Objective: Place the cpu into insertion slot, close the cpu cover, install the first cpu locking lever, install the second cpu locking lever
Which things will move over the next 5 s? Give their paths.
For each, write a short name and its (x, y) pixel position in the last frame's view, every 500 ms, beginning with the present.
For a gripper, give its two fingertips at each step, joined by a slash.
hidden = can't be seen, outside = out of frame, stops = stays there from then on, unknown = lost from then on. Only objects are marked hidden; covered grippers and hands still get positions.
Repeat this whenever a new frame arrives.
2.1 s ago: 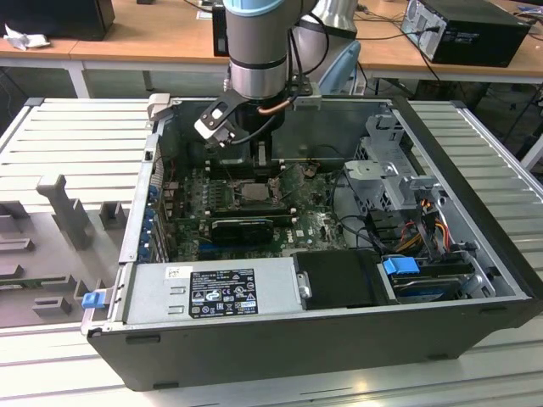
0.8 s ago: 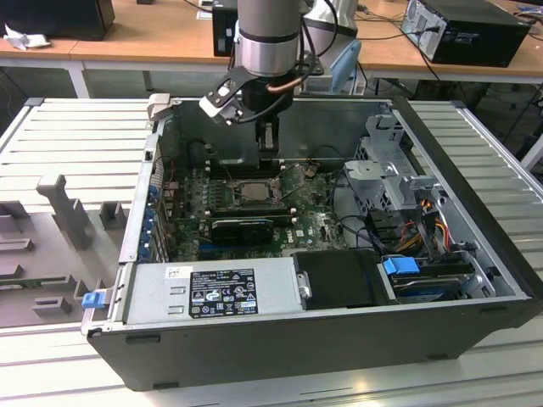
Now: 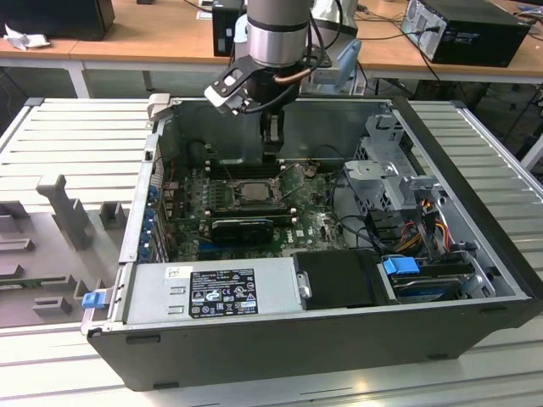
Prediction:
gripper: (268, 163)/(268, 163) (273, 162)/(272, 162) (280, 162)/(280, 162) (285, 163)/(285, 163) (291, 164)/(291, 163) (297, 164)/(297, 164) (302, 164)/(302, 164) (306, 164)/(306, 164) (313, 171)/(313, 171) (313, 176)/(313, 176) (306, 177)/(306, 176)

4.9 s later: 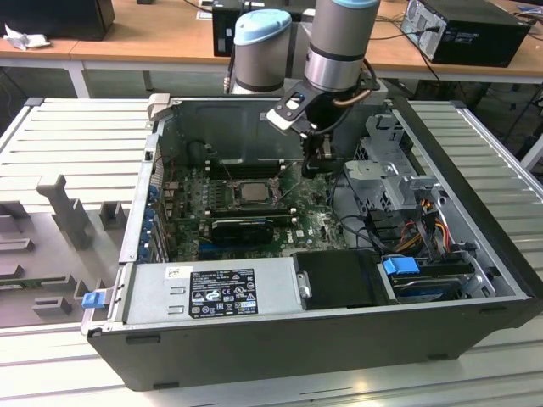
first metal cpu locking lever: (287, 170) (283, 169) (279, 168) (278, 168) (275, 169) (271, 170) (268, 172) (265, 173) (262, 176) (259, 178) (258, 180)
gripper: (308, 177)/(307, 176) (301, 177)/(301, 177) (299, 177)/(299, 177) (296, 177)/(296, 177) (290, 177)/(290, 177) (282, 177)/(282, 177) (274, 177)/(274, 177) (271, 177)/(271, 177) (269, 178)/(269, 178) (264, 182)/(263, 181) (258, 183)/(258, 183)

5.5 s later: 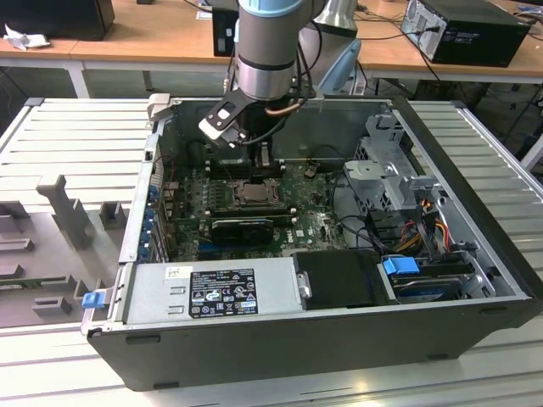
gripper: (256, 183)/(256, 183) (255, 184)/(255, 183) (255, 181)/(255, 181) (255, 178)/(255, 178) (255, 175)/(255, 175) (256, 170)/(255, 170) (256, 163)/(256, 162) stops

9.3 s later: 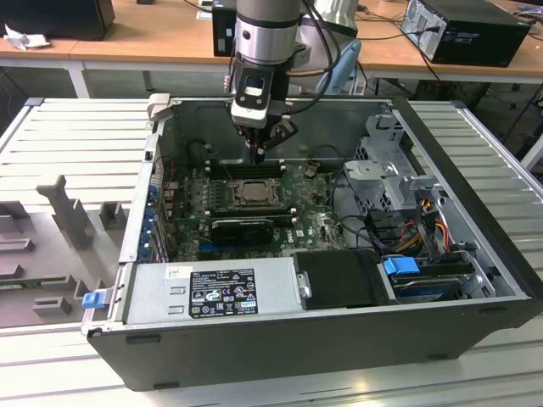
gripper: (256, 163)/(256, 163) (256, 163)/(256, 163) (257, 164)/(256, 163) (257, 164)/(256, 164) (257, 164)/(257, 164) (257, 164)/(257, 164) (257, 164)/(257, 164) (258, 164)/(257, 164) (255, 165)/(254, 165) (245, 166)/(245, 166) (232, 168)/(232, 168)

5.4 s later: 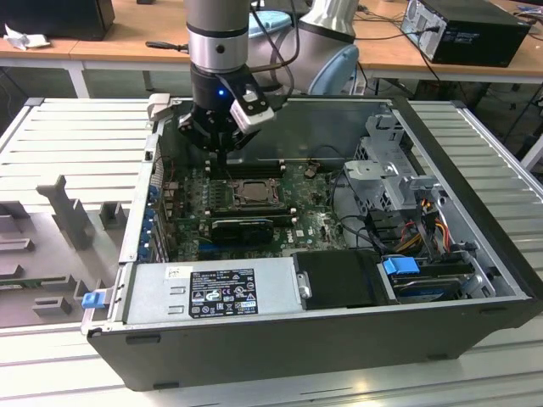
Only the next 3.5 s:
gripper: (223, 169)/(222, 169) (215, 170)/(215, 170) (213, 169)/(212, 169) (211, 166)/(211, 167) (211, 163)/(210, 163) (212, 160)/(211, 160) (215, 160)/(215, 160) (221, 160)/(220, 160)

